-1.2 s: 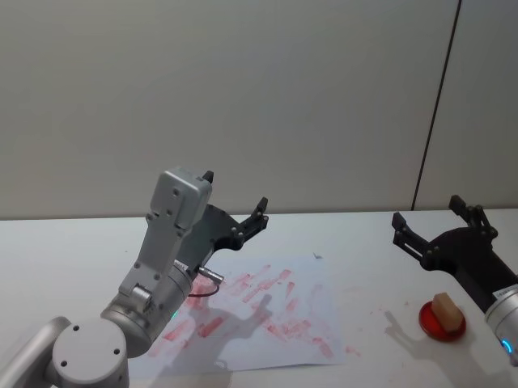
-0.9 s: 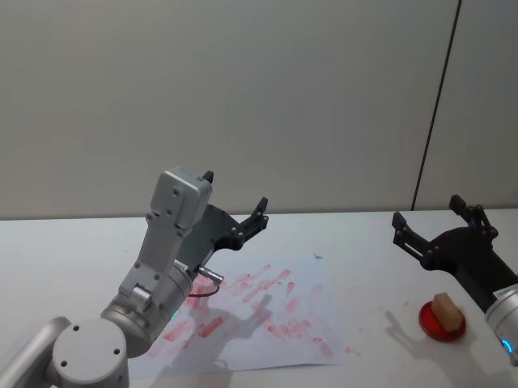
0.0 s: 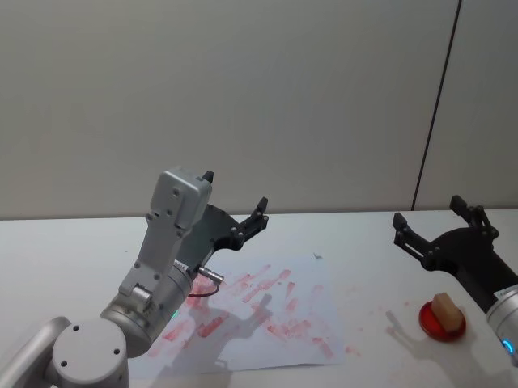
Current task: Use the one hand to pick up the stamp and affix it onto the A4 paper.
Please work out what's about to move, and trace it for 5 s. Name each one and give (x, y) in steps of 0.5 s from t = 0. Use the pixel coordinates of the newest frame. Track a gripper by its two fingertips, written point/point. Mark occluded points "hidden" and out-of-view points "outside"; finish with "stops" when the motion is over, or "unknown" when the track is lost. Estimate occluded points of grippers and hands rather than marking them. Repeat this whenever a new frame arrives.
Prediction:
wooden block stamp: (447, 312) (447, 312) (447, 312) (447, 312) (447, 312) (447, 312) (446, 312) (440, 304) (409, 280) (353, 274) (298, 302)
robot's right gripper: (400, 221)/(453, 204) (418, 241)/(472, 225) (444, 291)/(497, 278) (445, 319)/(497, 305) (434, 321)/(484, 306) (427, 319)/(469, 305) (434, 314)/(454, 308) (438, 313)/(449, 309) (405, 277)/(416, 273) (340, 267)/(351, 262) (285, 304)/(294, 299)

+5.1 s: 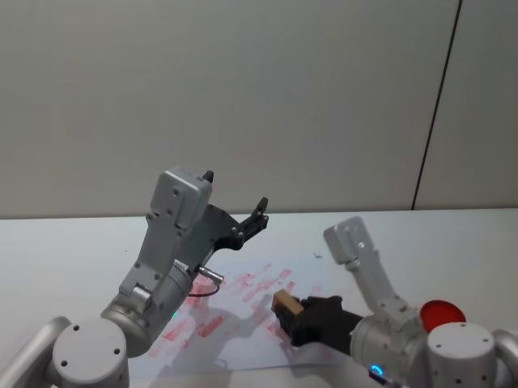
wooden block stamp: (287, 308) (289, 326) (300, 318) (330, 302) (390, 289) (431, 294) (442, 295) (446, 298) (443, 305) (440, 311) (440, 311)
white paper with red marks: (238, 314) (239, 314) (247, 312) stops
robot's right gripper: (281, 310)/(290, 305) (283, 332)/(292, 326) (292, 335)/(301, 329) (315, 299)/(325, 295) (385, 293)/(395, 289) (436, 298)/(447, 294) (448, 300)/(458, 297) (439, 303)/(449, 299) (434, 308)/(449, 303) (423, 313)/(459, 300) (419, 315)/(463, 299)

